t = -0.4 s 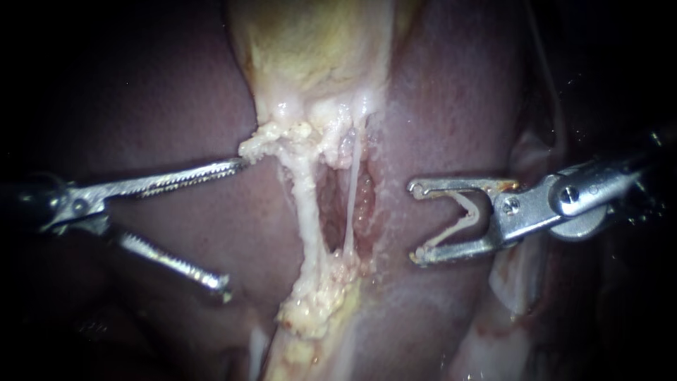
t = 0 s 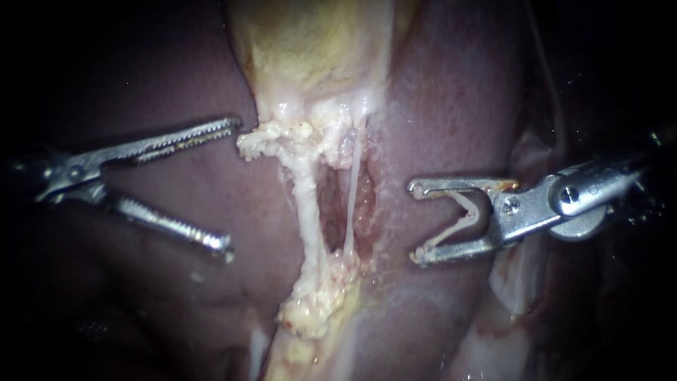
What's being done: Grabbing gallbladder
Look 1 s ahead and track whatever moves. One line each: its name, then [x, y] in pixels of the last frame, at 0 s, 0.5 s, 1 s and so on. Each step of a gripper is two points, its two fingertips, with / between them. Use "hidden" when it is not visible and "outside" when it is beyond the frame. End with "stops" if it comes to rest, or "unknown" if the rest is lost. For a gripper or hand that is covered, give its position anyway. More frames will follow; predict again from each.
left gripper: [237, 124]/[230, 250] [271, 95]/[276, 175] [276, 123]/[277, 132]

